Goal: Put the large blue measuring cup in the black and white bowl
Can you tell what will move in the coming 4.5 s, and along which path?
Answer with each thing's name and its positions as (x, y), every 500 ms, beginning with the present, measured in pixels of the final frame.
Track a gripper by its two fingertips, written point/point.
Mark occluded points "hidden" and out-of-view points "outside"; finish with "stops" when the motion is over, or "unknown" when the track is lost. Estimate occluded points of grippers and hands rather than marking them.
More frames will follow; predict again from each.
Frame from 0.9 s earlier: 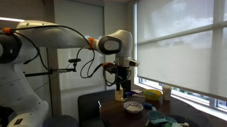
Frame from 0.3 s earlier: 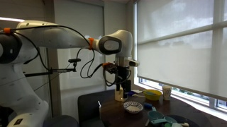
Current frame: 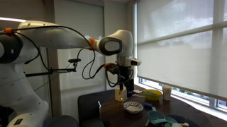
large blue measuring cup: (155, 115) (155, 115) (155, 115) (155, 115) (155, 115) (154, 112) (140, 103) (132, 99) (133, 101) (134, 104)
gripper: (129, 97)/(122, 91) (145, 102)/(135, 97) (151, 109)/(139, 105) (155, 114)/(145, 110) (153, 117)/(148, 115) (149, 111)/(149, 110) (135, 97)/(135, 97) (127, 96)/(127, 96) (129, 98)/(128, 97) (131, 101)/(128, 100)

